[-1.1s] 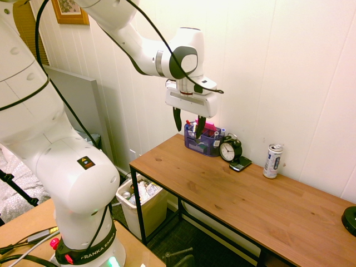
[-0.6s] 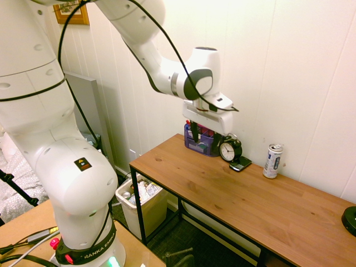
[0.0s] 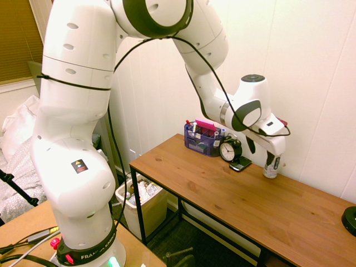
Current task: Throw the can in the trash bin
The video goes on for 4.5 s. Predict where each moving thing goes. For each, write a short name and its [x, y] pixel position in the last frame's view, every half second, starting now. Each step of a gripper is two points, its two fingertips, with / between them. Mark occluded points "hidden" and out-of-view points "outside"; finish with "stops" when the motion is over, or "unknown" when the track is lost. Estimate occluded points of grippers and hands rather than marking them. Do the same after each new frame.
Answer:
white drink can: [273, 161] [273, 161] [274, 161] [274, 162] [267, 166] [223, 156] [173, 129] [146, 110] [139, 116] hidden
gripper: [266, 166]/[251, 155] [284, 161]/[269, 150] [284, 163]/[270, 152] [283, 161]/[273, 154] [281, 167]/[274, 161] [233, 153]/[225, 148] [177, 122]/[168, 119] [152, 110]/[144, 107] [146, 112]/[139, 109] [151, 112]/[139, 108]

